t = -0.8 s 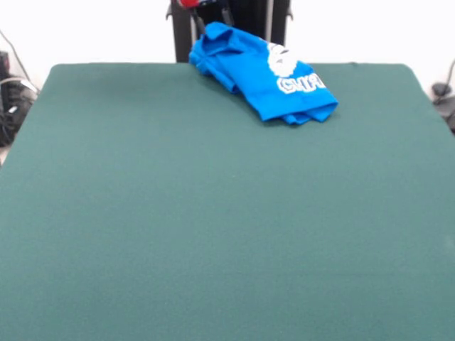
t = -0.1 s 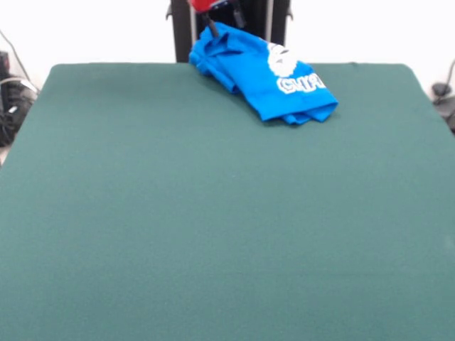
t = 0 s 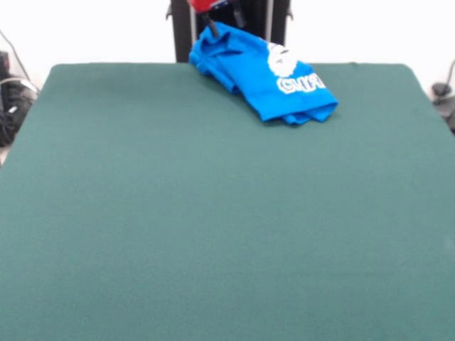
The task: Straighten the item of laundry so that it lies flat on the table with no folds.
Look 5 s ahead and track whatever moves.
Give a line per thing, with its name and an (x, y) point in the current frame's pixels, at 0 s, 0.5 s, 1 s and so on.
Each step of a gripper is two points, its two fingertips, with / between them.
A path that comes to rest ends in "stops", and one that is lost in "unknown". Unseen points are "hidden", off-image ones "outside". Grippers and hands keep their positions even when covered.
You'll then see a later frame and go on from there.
gripper: (243, 27)/(224, 35) (226, 27)/(207, 34) (212, 25)/(192, 31) (214, 26)/(194, 32) (218, 34)/(198, 40) (222, 41)/(202, 47) (226, 41)/(207, 48) (223, 41)/(203, 47) (203, 43)/(203, 43) (192, 42)/(192, 42) (198, 39)/(178, 44)

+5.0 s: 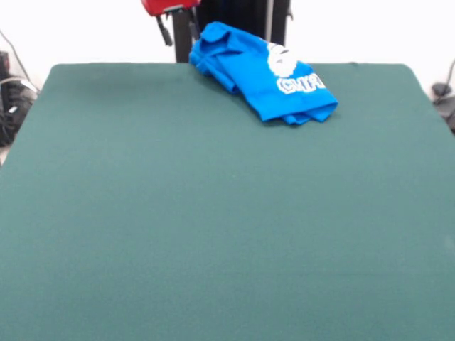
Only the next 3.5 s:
gripper: (198, 39)/(178, 44) (196, 38)/(175, 43) (201, 37)/(181, 42) (217, 31)/(197, 36) (222, 32)/(203, 38) (228, 32)/(210, 39) (233, 28)/(215, 35) (225, 31)/(225, 31)

